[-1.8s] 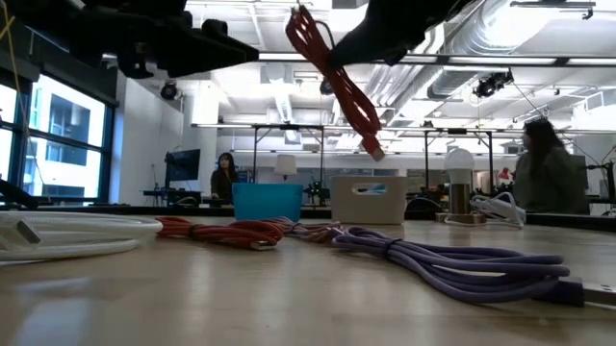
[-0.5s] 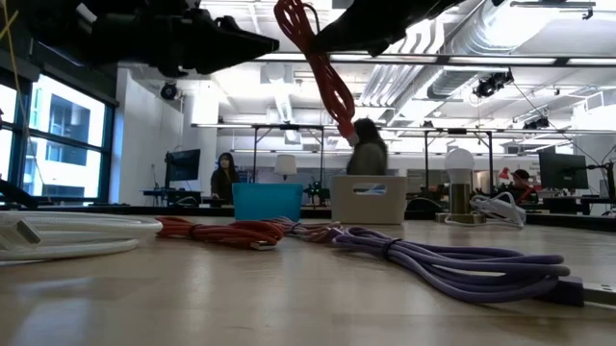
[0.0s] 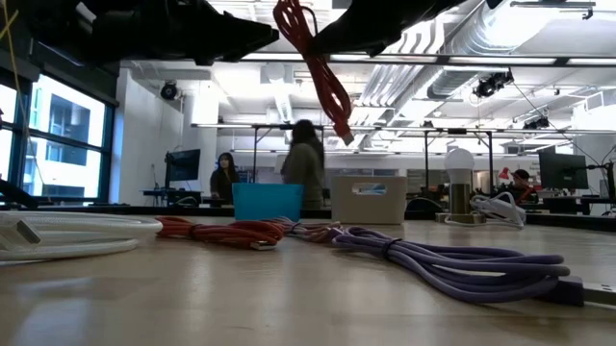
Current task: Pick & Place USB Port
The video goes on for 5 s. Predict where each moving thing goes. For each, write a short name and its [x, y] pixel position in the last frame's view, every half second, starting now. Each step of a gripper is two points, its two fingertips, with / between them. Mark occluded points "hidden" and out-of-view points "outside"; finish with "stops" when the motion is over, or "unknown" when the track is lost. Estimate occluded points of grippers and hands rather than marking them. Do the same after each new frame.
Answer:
red coiled USB cable: [315, 65] [312, 57] [310, 67] [312, 68] [313, 69] [314, 70] [312, 77] [279, 77] [262, 90] [245, 112] [240, 116]
robot's left gripper: [276, 35]/[269, 31] [276, 33]/[268, 29] [318, 26]/[309, 20] [318, 14]/[310, 10] [314, 12]/[312, 11] [314, 14]/[312, 14] [314, 26]/[312, 26] [288, 31]/[288, 32] [271, 50]/[270, 51] [258, 84]/[258, 85] [252, 90]/[251, 91]
robot's right gripper: [311, 47]/[311, 47] [308, 38]/[308, 38] [304, 48]/[304, 48] [305, 51]/[305, 51] [305, 51]/[305, 51] [306, 52]/[306, 55] [313, 71]/[315, 74] [320, 83]/[323, 83] stops

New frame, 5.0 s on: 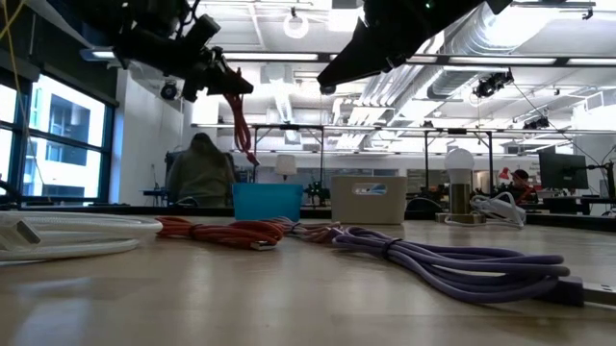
red coiled USB cable: [240, 116] [251, 141] [247, 147] [242, 153] [246, 154] [269, 170] [290, 185] stops
robot's left gripper: [252, 90]/[251, 91] [265, 115]/[264, 116] [262, 121]/[262, 123] [259, 127]/[258, 129] [261, 120]/[261, 128] [286, 137]/[286, 145] [290, 146]/[288, 153] [280, 117]/[272, 119] [236, 90]/[219, 92] [212, 103]/[187, 107] [213, 93]/[187, 97]
robot's right gripper: [320, 82]/[323, 84] [318, 79]/[321, 81] [318, 78]/[320, 81] [318, 78]/[320, 80] [317, 76]/[319, 80] [317, 76]/[319, 80] [318, 76]/[320, 81] [323, 83]/[323, 86] [327, 89]/[327, 92] [320, 78]/[320, 83] [374, 119]/[370, 126]

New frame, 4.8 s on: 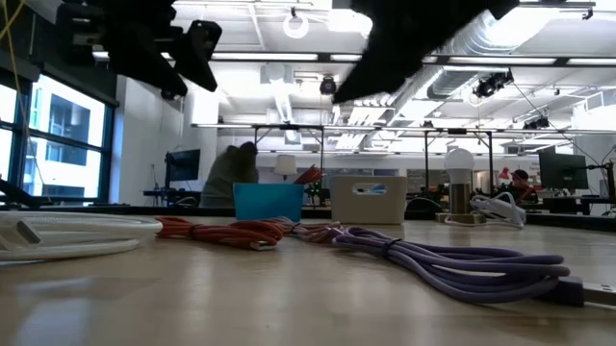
purple coiled USB cable: [464, 266] [464, 266] [464, 266] [464, 266] [462, 266] [462, 266] [462, 266] [462, 266] [459, 265] [447, 259] [435, 252]
robot's left gripper: [213, 91]/[187, 95] [213, 93]/[188, 98] [215, 91]/[190, 96] [217, 89]/[193, 93] [221, 84]/[198, 88] stops
robot's right gripper: [338, 99]/[336, 105] [398, 105]/[389, 119] [390, 137]/[383, 156] [401, 180]/[392, 197] [389, 229]/[388, 237] [385, 224]/[384, 236] [382, 224]/[383, 235] [379, 222]/[382, 236] [362, 250]/[369, 264] [369, 262]/[371, 267] [373, 268]/[373, 268]

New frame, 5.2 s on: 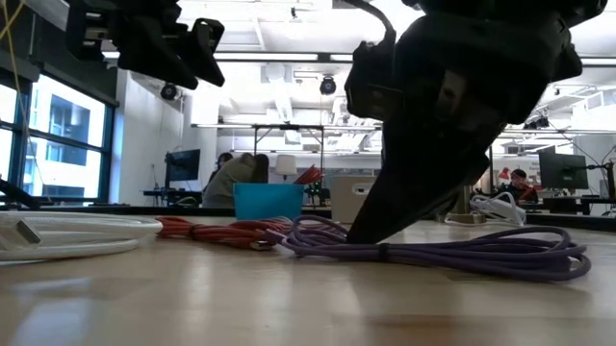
purple coiled USB cable: [435, 252] [389, 160] [362, 112] [350, 51] [349, 51] [346, 46] [343, 41] [343, 41] [338, 49] [332, 59] [305, 78]
robot's left gripper: [220, 85]/[196, 87] [229, 74]/[207, 77] [257, 29]/[241, 31] [275, 23]/[261, 22] [300, 13]/[287, 11] [301, 9]/[287, 7] [298, 8]/[294, 8] [297, 7]/[295, 7] [298, 7]/[296, 7] [297, 21]/[295, 21] [274, 37]/[274, 38]
robot's right gripper: [361, 255]/[361, 255] [332, 123]/[332, 123] [333, 87]/[333, 87] [328, 24]/[328, 24] [324, 24]/[324, 24] [318, 11]/[318, 11] [317, 6]/[317, 6] [317, 6]/[317, 6] [316, 3]/[318, 7] [322, 6]/[332, 8] [325, 11]/[337, 12]

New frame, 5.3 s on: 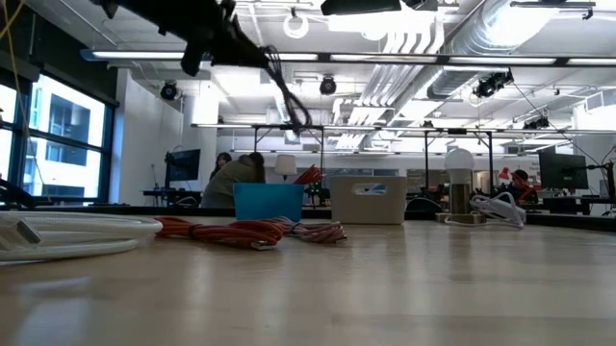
purple coiled USB cable: [286, 91] [261, 129] [263, 156] [265, 183] [267, 199] stops
robot's left gripper: [265, 63]/[265, 64] [248, 102]/[248, 104] [249, 136]/[249, 138] [260, 135]/[259, 139] [263, 134]/[260, 139] [260, 122]/[250, 126] [206, 97]/[187, 98] [189, 96]/[166, 96] [187, 98]/[163, 98] [189, 151]/[162, 153] [206, 167]/[177, 173]
robot's right gripper: [325, 10]/[336, 12] [325, 12]/[336, 13] [325, 11]/[336, 13] [325, 12]/[336, 14] [325, 14]/[335, 16] [335, 40]/[342, 38] [335, 41]/[341, 40] [335, 40]/[338, 41] [331, 30]/[333, 35] [331, 29]/[333, 35] [334, 34]/[335, 39]

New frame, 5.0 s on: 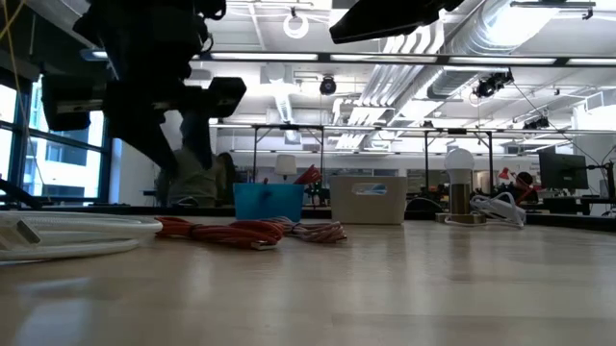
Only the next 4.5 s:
red coiled USB cable: [219, 233] [219, 233] [219, 233] [228, 230] [241, 220] [244, 168] [244, 56] [248, 57] [249, 90] [253, 106]
robot's left gripper: [206, 167]/[177, 173] [213, 192]/[182, 199] [221, 204]/[191, 213] [232, 230]/[218, 235] [231, 226]/[230, 227] [239, 167]/[238, 168] [239, 47]/[238, 47] [247, 59]/[247, 59] [250, 87]/[249, 87] [257, 108]/[257, 109]
robot's right gripper: [334, 34]/[335, 39] [333, 34]/[335, 39] [333, 33]/[334, 38] [332, 32]/[334, 37] [334, 32]/[335, 37] [346, 35]/[346, 36] [351, 46]/[351, 46] [353, 50]/[353, 50] [356, 54]/[355, 53] [355, 54]/[355, 54]

